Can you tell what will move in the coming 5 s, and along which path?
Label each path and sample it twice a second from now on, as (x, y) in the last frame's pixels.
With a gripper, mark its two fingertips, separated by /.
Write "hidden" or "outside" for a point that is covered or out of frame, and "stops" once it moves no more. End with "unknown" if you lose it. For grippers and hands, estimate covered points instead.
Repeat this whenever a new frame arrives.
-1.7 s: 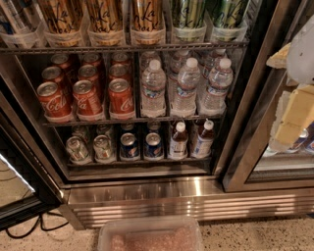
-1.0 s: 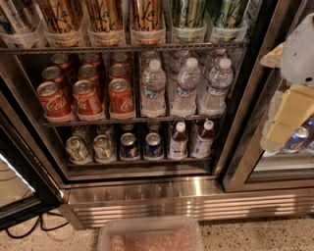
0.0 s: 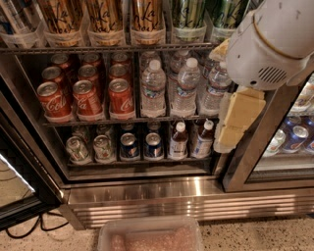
gripper with yellow fingers: (210, 56)/(218, 150) (174, 46)/(173, 144) (149, 36)/(143, 140) (131, 29)/(122, 140) (116, 27)/(104, 148) (112, 28)/(93, 145) (108, 29)/(83, 143) (100, 24)/(74, 135) (97, 27)/(68, 136) (92, 38)/(53, 141) (88, 45)/(35, 141)

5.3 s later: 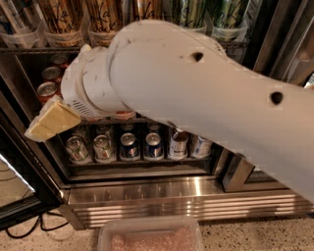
gripper with yellow fingers: (86, 45)/(28, 136) (79, 47)/(19, 137) (72, 49)/(10, 138) (74, 38)/(2, 121) (80, 35)/(1, 110) (82, 35)/(0, 106) (82, 38)/(1, 109) (79, 39)/(1, 107) (60, 24)/(0, 92) (56, 25)/(0, 93) (53, 33)/(0, 97)

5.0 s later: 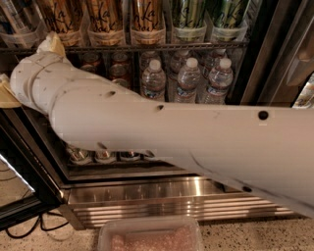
gripper with yellow fingers: (53, 33)/(0, 97) (46, 31)/(0, 97) (43, 29)/(0, 95) (42, 25)/(0, 89) (31, 20)/(0, 81) (23, 14)/(0, 76) (19, 16)/(0, 77) (16, 18)/(0, 74) (15, 17)/(0, 67) (14, 16)/(0, 60) (11, 16)/(0, 55)

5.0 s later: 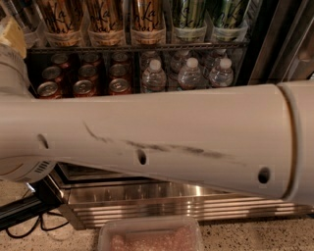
gripper with yellow fingers: (11, 16)/(0, 55) (8, 15)/(0, 52) (9, 15)/(0, 50) (10, 16)/(0, 46) (11, 14)/(0, 41) (11, 11)/(0, 38) (13, 5)/(0, 30) (13, 4)/(0, 29) (14, 4)/(0, 29) (16, 5)/(0, 27) (20, 5)/(0, 25)

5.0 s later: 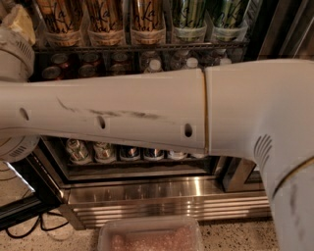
silver drink can: (17, 18) (17, 18) (17, 18) (17, 18) (17, 18) (17, 18) (17, 18) (15, 17) (15, 14) (16, 11) hidden
gripper with yellow fingers: (20, 5)/(0, 25) (27, 3)/(0, 20) (31, 1)/(0, 16) (28, 0)/(0, 12) (27, 0)/(0, 10) (27, 0)/(0, 8) (26, 0)/(0, 7) (20, 0)/(0, 7) (19, 0)/(0, 4) (19, 0)/(0, 1) outside

